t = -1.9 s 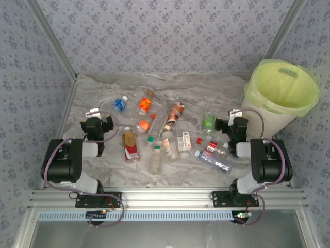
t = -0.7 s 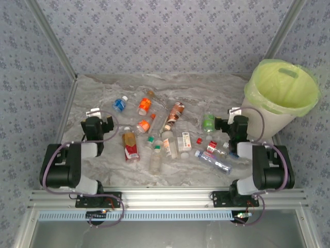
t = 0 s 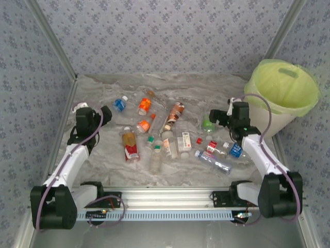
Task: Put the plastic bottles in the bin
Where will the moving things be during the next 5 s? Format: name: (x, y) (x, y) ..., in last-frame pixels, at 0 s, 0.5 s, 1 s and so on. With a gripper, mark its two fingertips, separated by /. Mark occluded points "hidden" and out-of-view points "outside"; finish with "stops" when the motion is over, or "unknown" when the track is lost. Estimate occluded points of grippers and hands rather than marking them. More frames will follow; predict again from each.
clear bottle with green label: (208, 125) (208, 125) (210, 118) (220, 95) hidden hidden hidden hidden hidden hidden hidden
robot's left gripper: (89, 119)/(105, 109) (96, 133)/(109, 122) (97, 136)/(110, 125) (97, 134)/(111, 123) (98, 134)/(111, 123) (96, 135)/(109, 124) (93, 136)/(107, 124) (89, 124)/(103, 113) (94, 111)/(111, 107) (104, 111)/(119, 114) (109, 116)/(118, 118)
robot's right gripper: (213, 113)/(231, 116) (203, 121)/(219, 124) (203, 121)/(213, 122) (215, 88)/(226, 90) (269, 61)/(283, 66) (282, 76)/(295, 83) (274, 81)/(289, 89) (248, 76)/(269, 86) (226, 88)/(245, 94) (227, 88)/(246, 95) (229, 88)/(248, 94)

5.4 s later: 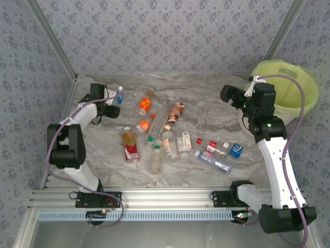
clear bottle with blue label: (116, 101) (139, 100) (159, 114) (162, 114) (165, 114) (187, 105) (227, 89) (254, 76) hidden hidden (266, 100)
robot's left gripper: (107, 110)/(116, 112) (133, 109)/(142, 112) (152, 121)/(160, 126) (157, 121)/(165, 127) (159, 121)/(167, 127) (152, 116)/(167, 125) (117, 117)/(136, 115) (104, 126)/(121, 118) (100, 130)/(117, 121) (98, 137)/(114, 127) (102, 141)/(118, 132)
robot's right gripper: (226, 88)/(245, 95) (201, 95)/(216, 101) (175, 93)/(187, 95) (170, 94)/(178, 97) (171, 97)/(174, 98) (188, 90)/(192, 91) (238, 74)/(243, 75) (285, 59)/(292, 61) (284, 77)/(289, 78) (275, 92)/(282, 95) (272, 86)/(286, 93)

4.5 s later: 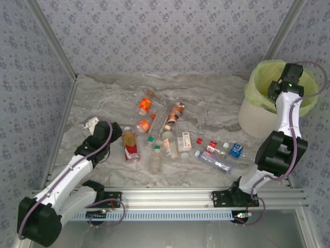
bottle with red and gold label: (130, 145) (130, 145) (130, 145) (130, 145) (130, 145) (132, 137) (134, 127) (152, 121) (155, 122) (162, 121) (186, 111)
robot's left gripper: (98, 137)/(114, 127) (102, 141)/(118, 132) (114, 146)/(131, 139) (119, 154)/(137, 148) (127, 154)/(141, 152) (129, 151)/(139, 150) (130, 138)/(140, 139) (147, 130)/(154, 135) (153, 129)/(159, 135) (154, 128)/(159, 135) (149, 125)/(161, 136)
robot's right gripper: (276, 92)/(282, 95) (272, 87)/(286, 94) (257, 82)/(277, 93) (228, 88)/(248, 96) (219, 91)/(239, 96) (214, 91)/(234, 97) (202, 88)/(221, 93) (170, 98)/(184, 101) (159, 102)/(168, 103) (161, 100)/(165, 101) (169, 98)/(174, 98)

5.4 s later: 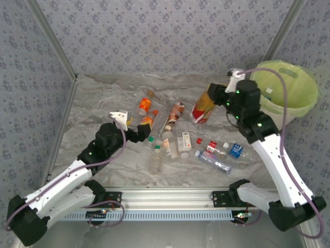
bottle with red and gold label: (205, 103) (243, 94) (276, 88) (272, 93) (270, 95) (269, 96) stops
robot's left gripper: (132, 119)/(149, 122) (119, 128)/(136, 125) (117, 130)/(132, 124) (121, 127)/(136, 121) (118, 128)/(134, 121) (117, 128)/(132, 120) (113, 129)/(128, 120) (107, 129)/(121, 120) (116, 127)/(132, 124) (132, 126)/(146, 130) (132, 126)/(146, 131)
robot's right gripper: (211, 85)/(216, 86) (265, 65)/(273, 67) (300, 73)/(305, 79) (288, 83)/(292, 89) (282, 82)/(291, 94) (259, 86)/(274, 95) (233, 128)/(251, 130) (230, 148)/(247, 139) (231, 157)/(245, 145) (234, 160)/(245, 148) (235, 161)/(244, 149)

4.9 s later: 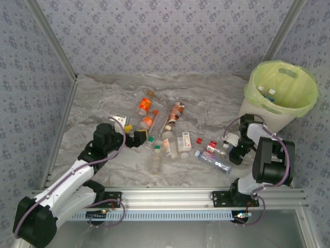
clear bottle with blue label: (240, 152) (241, 150) (235, 136) (225, 115) (215, 94) (260, 71) (277, 81) (273, 91) hidden hidden hidden
robot's left gripper: (132, 126)/(146, 131) (131, 126)/(145, 130) (130, 126)/(144, 130) (123, 126)/(139, 126) (124, 119)/(141, 116) (124, 117)/(140, 112) (123, 113)/(140, 109) (123, 111)/(140, 109) (129, 110)/(145, 109) (136, 105)/(150, 105) (141, 107)/(151, 108)
robot's right gripper: (235, 161)/(244, 149) (235, 160)/(242, 151) (237, 149)/(243, 140) (221, 128)/(228, 119) (210, 93)/(221, 87) (263, 66)/(277, 70) (274, 74)/(286, 82) (266, 74)/(281, 87) (256, 76)/(274, 88) (231, 84)/(248, 92) (209, 85)/(227, 90)

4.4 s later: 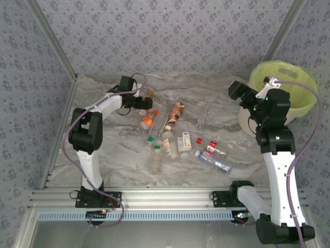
orange-label bottle with gold cap: (146, 103) (147, 103) (148, 103) (146, 93) (163, 97) (169, 100) (171, 101) (176, 100) (186, 99) (246, 76) hidden
robot's left gripper: (136, 105)/(150, 105) (141, 106)/(151, 107) (142, 110)/(150, 111) (140, 103)/(149, 104) (159, 104)/(166, 108) (168, 106)/(173, 111) (168, 107)/(174, 111) (168, 107)/(174, 112) (151, 103)/(165, 110) (133, 108)/(149, 108) (130, 109)/(146, 108)
robot's right gripper: (235, 83)/(253, 92) (212, 84)/(230, 90) (206, 88)/(224, 92) (201, 85)/(217, 92) (180, 80)/(191, 88) (174, 79)/(182, 85) (173, 84)/(179, 87) (174, 84)/(178, 86) (190, 79)/(196, 80) (254, 58)/(263, 59) (286, 64)/(294, 67)

